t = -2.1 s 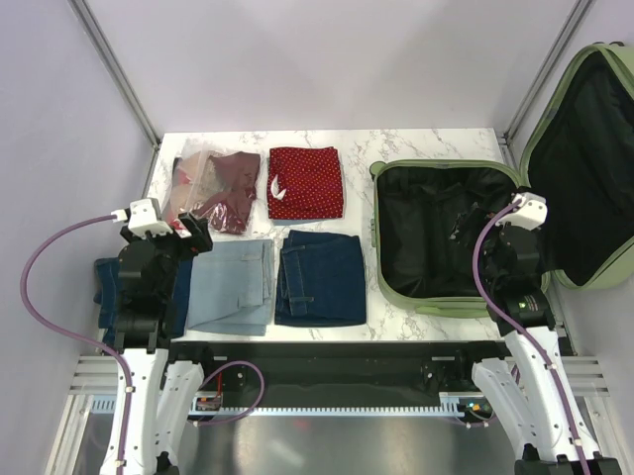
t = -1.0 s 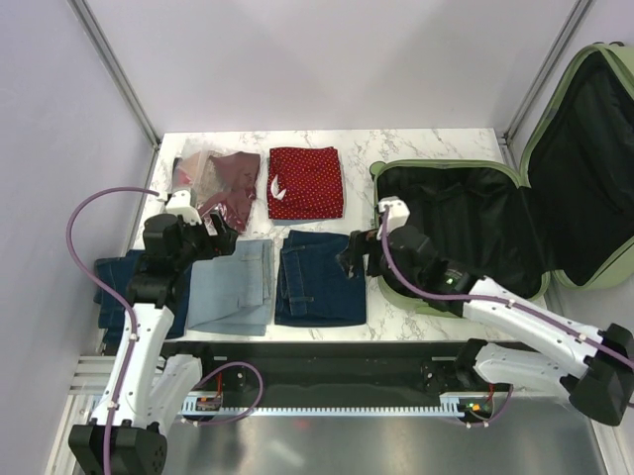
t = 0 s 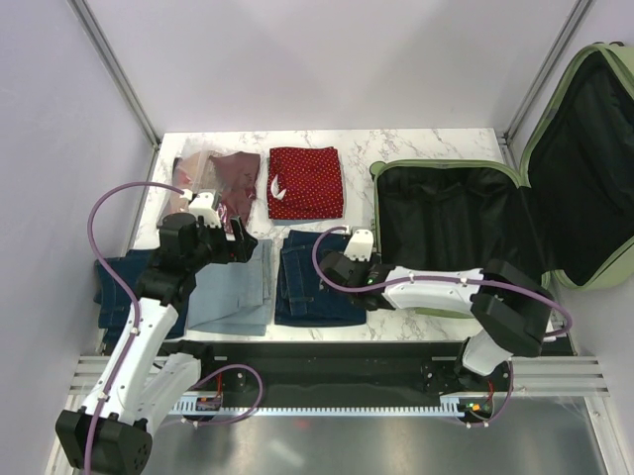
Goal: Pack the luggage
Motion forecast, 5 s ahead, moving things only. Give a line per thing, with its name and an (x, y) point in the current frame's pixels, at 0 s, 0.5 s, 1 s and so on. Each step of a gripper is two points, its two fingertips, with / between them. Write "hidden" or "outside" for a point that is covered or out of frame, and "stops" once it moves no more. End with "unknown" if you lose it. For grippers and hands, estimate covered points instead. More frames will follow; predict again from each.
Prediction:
dark blue folded jeans: (320, 280) (312, 282) (308, 283) (308, 283) (308, 283) (308, 283) (316, 282) (341, 269) (377, 239) (401, 212) (427, 210)
robot's right gripper: (328, 276)/(359, 277) (320, 283)/(352, 283) (313, 288)/(345, 285) (328, 282)/(360, 282) (320, 280)/(350, 283) (332, 280)/(337, 281) (340, 280)/(340, 280) (364, 247)/(364, 247) (390, 209)/(390, 209) (431, 190)/(431, 190) (460, 200)/(460, 200)

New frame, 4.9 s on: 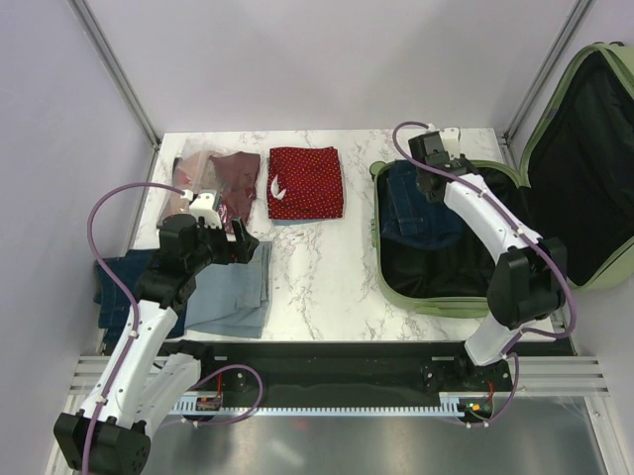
dark blue folded jeans: (423, 207) (438, 219) (455, 222) (473, 221) stops
robot's left gripper: (228, 238)/(257, 240) (228, 238)/(257, 241) (228, 238)/(257, 241) (229, 239)/(258, 241) (229, 239)/(258, 241) (228, 239)/(257, 241) (222, 237)/(252, 238) (210, 238)/(242, 237) stops
robot's right gripper: (455, 192)/(455, 192) (469, 212)/(469, 212) (490, 209)/(490, 209) (507, 209)/(507, 209) (505, 210)/(510, 211) (483, 180)/(515, 188) (403, 175)/(437, 180) (299, 251)/(326, 247) (265, 285)/(290, 281) (254, 288)/(278, 285) (240, 295)/(264, 291)

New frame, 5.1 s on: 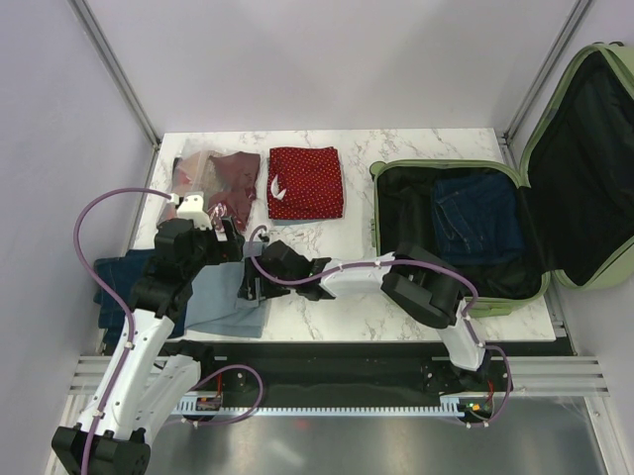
light blue folded jeans: (227, 288) (238, 286) (280, 276) (315, 268) (315, 267) (316, 265) (320, 266) (336, 251) (366, 230) (395, 209) (413, 209)
robot's right gripper: (240, 294)/(262, 291) (259, 290)/(259, 290) (327, 272)/(327, 272) (338, 272)/(351, 270) (329, 268)/(354, 268) (333, 261)/(338, 262) (343, 260)/(343, 260) (348, 238)/(348, 238) (372, 210)/(372, 210) (419, 191)/(419, 191) (439, 201)/(439, 201)

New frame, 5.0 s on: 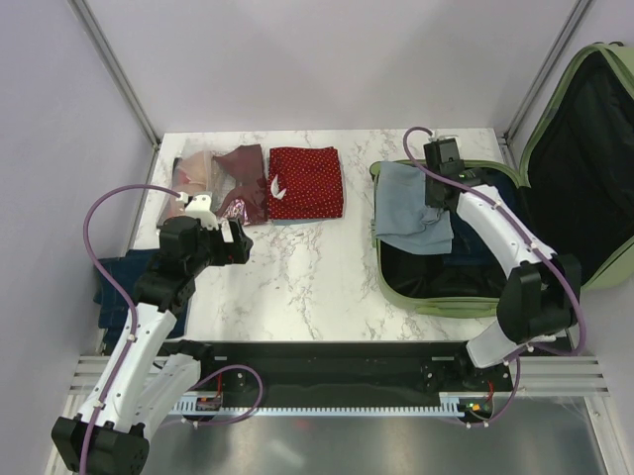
dark blue folded jeans: (142, 296) (142, 296) (142, 296) (142, 296) (142, 296) (142, 296) (142, 296) (143, 296) (144, 295) (158, 292) (196, 287)
robot's left gripper: (218, 240)/(250, 241) (219, 241)/(250, 241) (219, 241)/(251, 241) (218, 241)/(250, 241) (202, 243)/(236, 241) (188, 251)/(219, 252) (177, 256)/(207, 258) (179, 253)/(198, 256) (188, 256)/(188, 256) (202, 255)/(202, 255) (241, 252)/(241, 252)
robot's right gripper: (439, 201)/(439, 201) (441, 213)/(441, 213) (433, 216)/(446, 216) (434, 201)/(463, 202) (401, 214)/(424, 217) (391, 208)/(412, 209) stops

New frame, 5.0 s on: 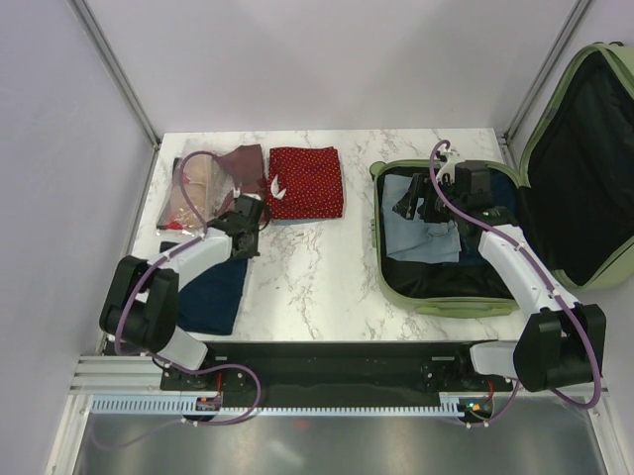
dark blue folded jeans: (200, 287) (263, 286) (304, 269) (306, 269) (306, 269) (292, 271) stops
robot's left gripper: (245, 252)/(245, 252) (307, 252)/(307, 252) (339, 230)/(347, 229) (299, 203)/(327, 197) (260, 209)/(290, 213) (241, 197)/(274, 204) stops
robot's right gripper: (395, 208)/(417, 209) (391, 210)/(413, 211) (367, 225)/(388, 221) (342, 257)/(362, 251) (309, 273)/(331, 266) (279, 279)/(301, 269) (297, 263)/(324, 256) (318, 278)/(344, 279) (312, 274)/(337, 278) (312, 271)/(329, 274) (327, 265)/(327, 265)

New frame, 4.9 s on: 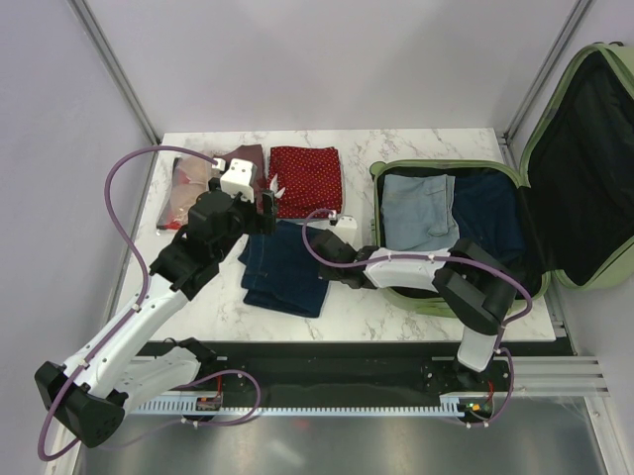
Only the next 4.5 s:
dark blue folded jeans: (286, 268) (303, 261) (345, 252) (370, 239) (385, 222) (398, 210) (411, 209) (420, 211) stops
robot's right gripper: (325, 267)/(325, 267) (337, 245)/(337, 245) (369, 225)/(369, 225) (400, 213)/(400, 213) (421, 196)/(421, 196) (436, 191)/(436, 191) (454, 196)/(454, 196) (459, 200)/(459, 200) (454, 202)/(468, 202) (431, 169)/(463, 173)

